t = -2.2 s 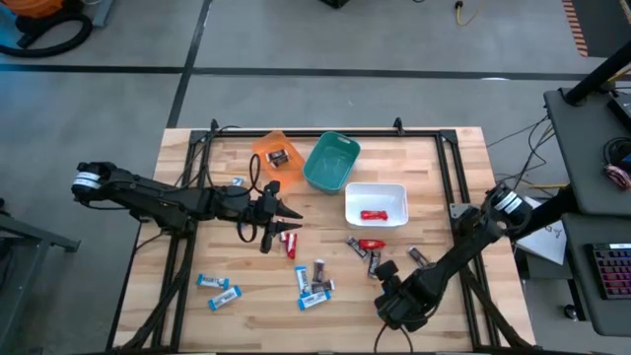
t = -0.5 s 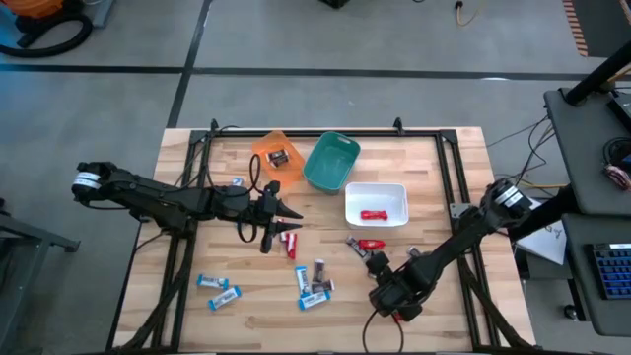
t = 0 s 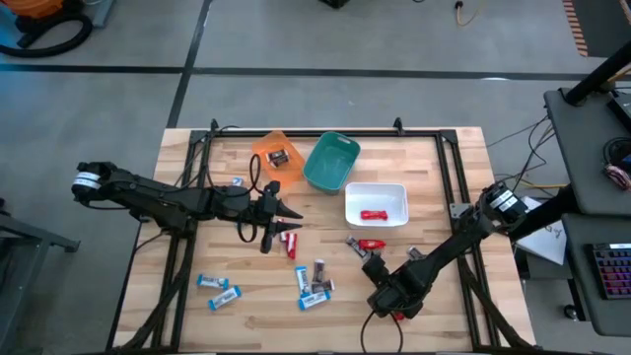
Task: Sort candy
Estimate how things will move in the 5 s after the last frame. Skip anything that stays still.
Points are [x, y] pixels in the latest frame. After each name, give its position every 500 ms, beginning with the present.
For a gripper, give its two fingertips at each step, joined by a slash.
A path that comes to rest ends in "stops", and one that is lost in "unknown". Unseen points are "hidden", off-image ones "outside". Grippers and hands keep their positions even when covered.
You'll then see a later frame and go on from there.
blue and white candy bar: hidden hidden hidden hidden [342, 247] [328, 177] [331, 154] [336, 152] [337, 150] [336, 159] [335, 167]
robot's left gripper: [302, 219]/[302, 225] [302, 219]/[301, 225] [302, 219]/[301, 225] [302, 219]/[301, 225] [295, 198]/[296, 204] [283, 187]/[283, 193] [282, 184]/[282, 191] [281, 178]/[282, 185] [280, 172]/[280, 178] [278, 174]/[279, 181] [279, 196]/[279, 202]
robot's right gripper: [388, 295]/[378, 283] [386, 294]/[376, 285] [381, 291]/[379, 289] [372, 285]/[371, 284] [344, 240]/[344, 238] [327, 178]/[327, 176] [329, 152]/[330, 151] [336, 152]/[337, 151] [334, 148]/[336, 147] [332, 151]/[338, 144] [335, 171]/[340, 163]

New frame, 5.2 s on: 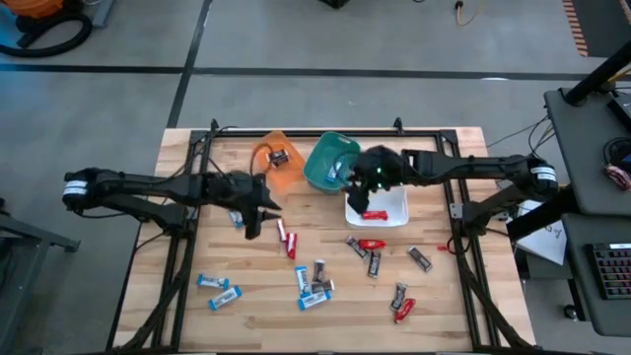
red candy bar: [282, 231] [282, 231] [282, 231] [283, 230] [289, 229] [301, 229] [310, 232] [314, 237] [313, 239] [329, 227] [351, 215]
robot's left gripper: [281, 212]/[280, 218] [276, 224]/[274, 235] [281, 221]/[277, 233] [281, 224]/[278, 233] [284, 228]/[284, 229] [305, 223]/[304, 224] [315, 231]/[315, 233] [318, 236]/[318, 237] [317, 238]/[316, 240] [312, 232]/[308, 242] [285, 220]/[283, 231]
robot's right gripper: [342, 191]/[346, 183] [358, 222]/[361, 211] [361, 226]/[365, 213] [361, 226]/[364, 213] [343, 230]/[343, 215] [326, 229]/[323, 213] [319, 241]/[314, 225] [310, 249]/[303, 235] [308, 244]/[307, 243] [312, 242]/[312, 241] [355, 213]/[355, 211]

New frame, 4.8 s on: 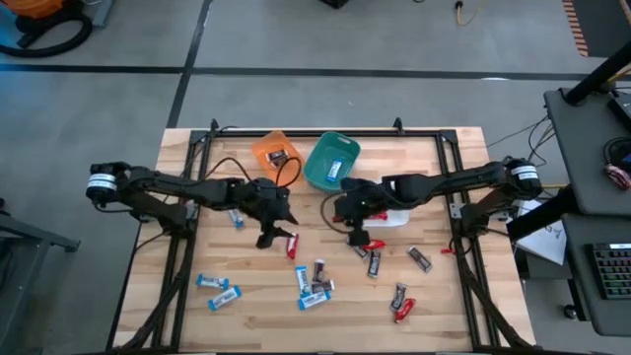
red candy bar: [341, 217] [367, 211] [367, 211] [364, 209] stops
robot's left gripper: [296, 225]/[293, 236] [274, 222]/[274, 233] [256, 223]/[258, 232] [242, 215]/[245, 224] [230, 209]/[235, 217] [233, 205]/[242, 209] [227, 213]/[239, 218] [232, 214]/[244, 219] [233, 215]/[239, 217] [246, 220]/[246, 220] [248, 216]/[249, 218]
robot's right gripper: [335, 221]/[334, 220] [370, 208]/[370, 206] [372, 204]/[373, 202] [368, 206]/[371, 195] [363, 204]/[366, 193] stops

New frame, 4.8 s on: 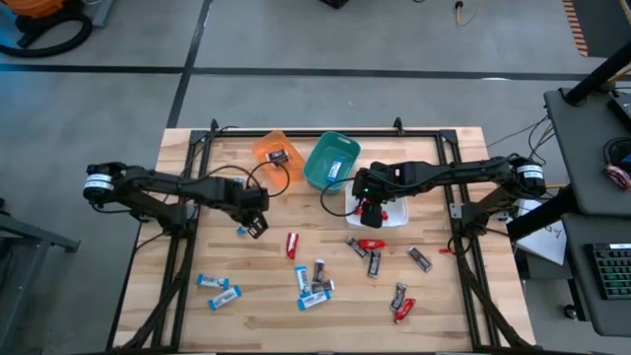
blue and white candy bar: [241, 221] hidden hidden [245, 217] [245, 218] [246, 219] [248, 220] [255, 219] [266, 215] [268, 214] [273, 212]
robot's left gripper: [252, 218]/[252, 218] [242, 213]/[250, 220] [243, 210]/[250, 220] [246, 216]/[253, 225] [243, 215]/[250, 223] [242, 216]/[248, 224] [245, 219]/[247, 223] [254, 219]/[258, 223] [266, 212]/[270, 217] stops
robot's right gripper: [362, 205]/[364, 194] [362, 207]/[363, 195] [357, 209]/[359, 198] [353, 208]/[354, 197] [349, 207]/[351, 196] [347, 206]/[348, 195] [342, 204]/[343, 193] [317, 204]/[318, 192] [288, 207]/[289, 195] [280, 214]/[280, 202] [278, 211]/[278, 202]

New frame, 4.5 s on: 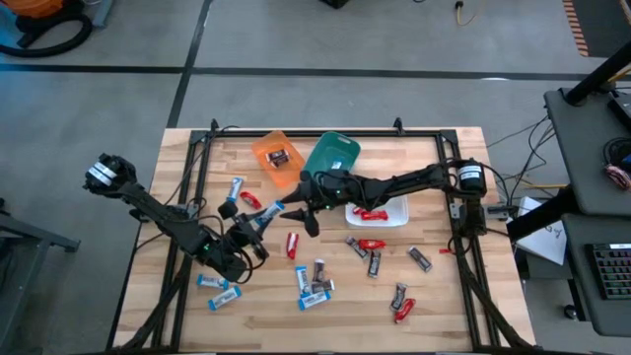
blue and white candy bar: [268, 214] [273, 212] [277, 210] [299, 189] [332, 157] [329, 162] [326, 165] [323, 167] stops
robot's left gripper: [268, 211]/[271, 216] [271, 211]/[275, 216] [271, 211]/[277, 220] [278, 212]/[284, 224] [281, 212]/[282, 222] [264, 220]/[263, 226] [260, 219]/[260, 224] [257, 199]/[262, 206] [252, 199]/[260, 205] [251, 201]/[257, 205] [256, 202]/[257, 203]
robot's right gripper: [280, 214]/[280, 202] [278, 211]/[278, 202] [279, 209]/[279, 208] [305, 177]/[305, 176] [334, 154]/[334, 153] [331, 159]/[332, 158] [330, 161]/[332, 155] [338, 158]/[341, 151] [336, 161]/[339, 152] [335, 164]/[338, 156] [333, 170]/[335, 162]

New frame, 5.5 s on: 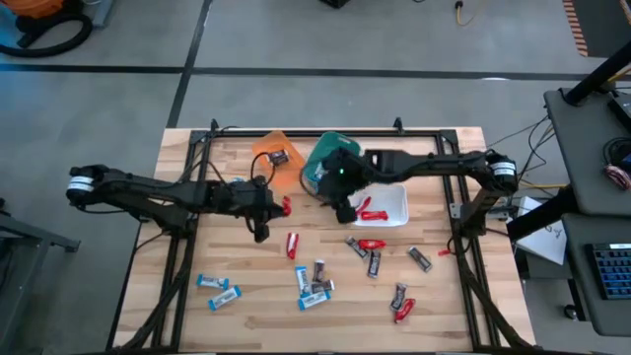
red candy bar: [286, 206] [302, 215] [308, 215] [309, 215] [325, 208] [343, 202] [356, 202] stops
robot's left gripper: [285, 212]/[285, 213] [300, 220]/[300, 222] [306, 219]/[306, 220] [307, 218]/[307, 220] [307, 215]/[307, 221] [301, 219]/[301, 226] [275, 214]/[277, 221] [250, 204]/[254, 209] [240, 187]/[245, 190] [230, 186]/[239, 190] [231, 189]/[240, 194]
robot's right gripper: [320, 206]/[318, 197] [311, 219]/[307, 209] [312, 220]/[308, 210] [311, 216]/[310, 215] [317, 216]/[317, 216] [361, 197]/[361, 197] [375, 201]/[375, 201] [372, 200]/[372, 200] stops

